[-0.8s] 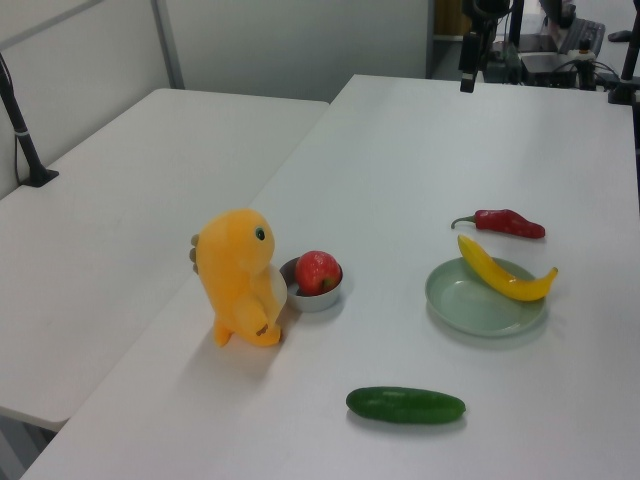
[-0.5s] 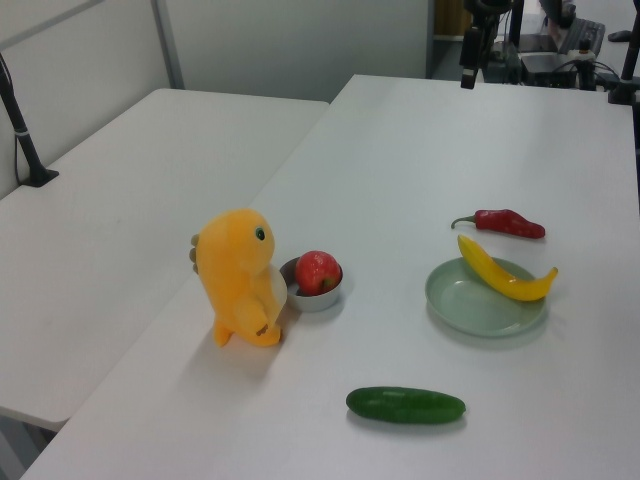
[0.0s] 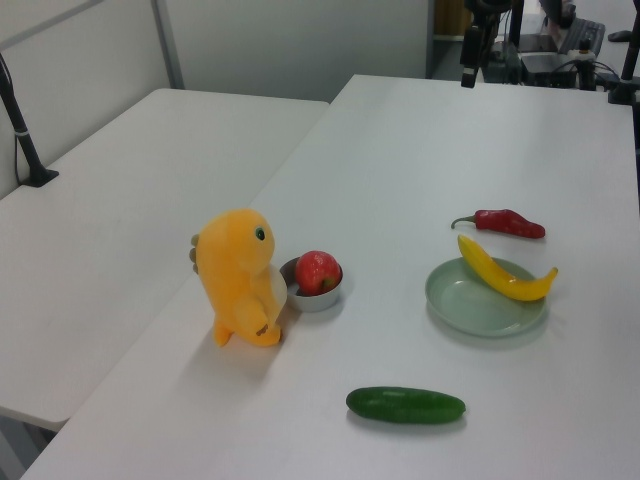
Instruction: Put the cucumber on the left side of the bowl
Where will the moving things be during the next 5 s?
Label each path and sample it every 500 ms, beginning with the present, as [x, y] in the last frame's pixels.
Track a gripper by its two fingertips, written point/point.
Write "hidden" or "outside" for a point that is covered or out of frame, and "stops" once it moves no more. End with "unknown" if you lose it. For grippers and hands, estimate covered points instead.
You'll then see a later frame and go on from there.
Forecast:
green cucumber: [406, 405] [406, 405] [406, 405] [406, 405] [406, 405] [406, 405] [406, 405] [406, 405] [406, 405] [402, 404] [392, 395]
gripper: [482, 68]/[469, 87] [482, 68]/[469, 87] [483, 74]/[469, 92] [474, 132]/[465, 151] [450, 200]/[443, 224] [421, 271]/[414, 302] [408, 319]/[400, 356] [413, 366]/[408, 408] [410, 381]/[405, 424] [409, 397]/[407, 429] [398, 404]/[396, 427]

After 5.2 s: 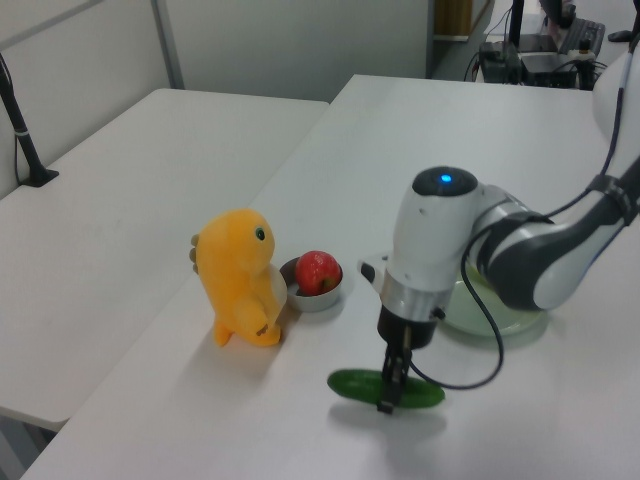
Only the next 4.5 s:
green cucumber: [386, 389] [364, 331] [358, 314] [334, 289] [331, 292] [331, 299] [336, 315] [343, 324] stops
gripper: [389, 390]/[385, 412] [368, 332]/[360, 350] [364, 316]/[355, 334] [339, 290]/[330, 306] [334, 292]/[326, 308] [335, 300]/[328, 317] [339, 304]/[330, 325] [340, 300]/[329, 326] [338, 257]/[323, 287] [437, 164]/[423, 196]

